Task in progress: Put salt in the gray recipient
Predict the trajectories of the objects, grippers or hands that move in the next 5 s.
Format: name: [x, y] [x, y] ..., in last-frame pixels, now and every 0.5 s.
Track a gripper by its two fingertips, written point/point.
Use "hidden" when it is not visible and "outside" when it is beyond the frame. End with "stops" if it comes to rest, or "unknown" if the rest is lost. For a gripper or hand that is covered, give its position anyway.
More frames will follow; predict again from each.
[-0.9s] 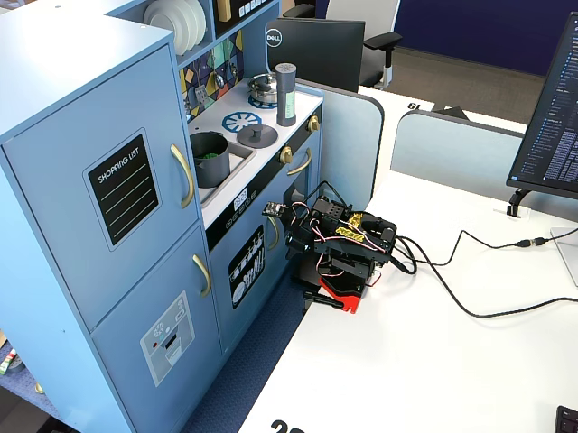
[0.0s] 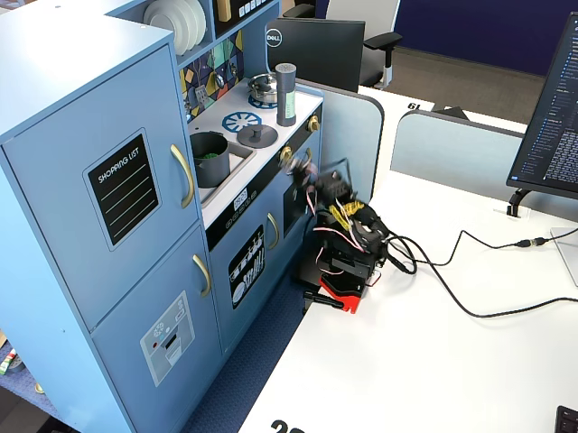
gray salt shaker: [286, 95] [286, 95] [286, 95] [286, 94] [280, 90] [252, 83] [213, 109] [203, 120] [198, 121] [196, 114] [195, 113]
black robot gripper: [293, 198]/[296, 199] [282, 142]/[301, 141] [272, 103]/[301, 101] [264, 96]/[294, 95] [257, 82]/[284, 86] [238, 73]/[257, 80] [204, 91]/[212, 105] [202, 107]/[196, 122] [199, 110]/[189, 126] [195, 100]/[188, 119] [193, 98]/[187, 118]

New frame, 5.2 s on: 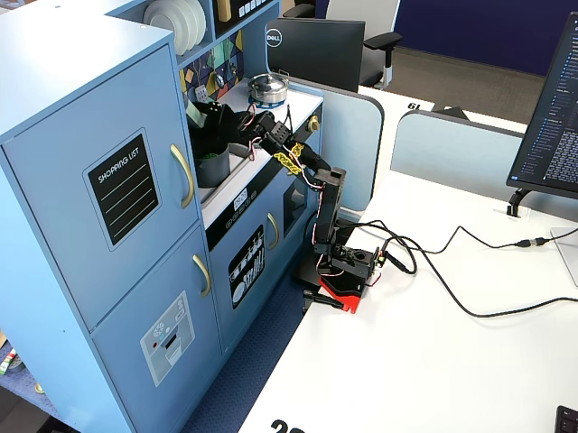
gray salt shaker: [196, 116] [220, 94] [284, 60] [281, 87] [282, 93] stops
black robot gripper: [194, 102]/[187, 121] [219, 79]/[219, 97] [269, 60]/[289, 60] [268, 84]/[287, 85] [269, 90]/[289, 90] [269, 92]/[290, 92] [261, 104]/[293, 98] [267, 168]/[285, 166] [278, 229]/[282, 230] [285, 252]/[289, 253] [288, 256]/[291, 257]

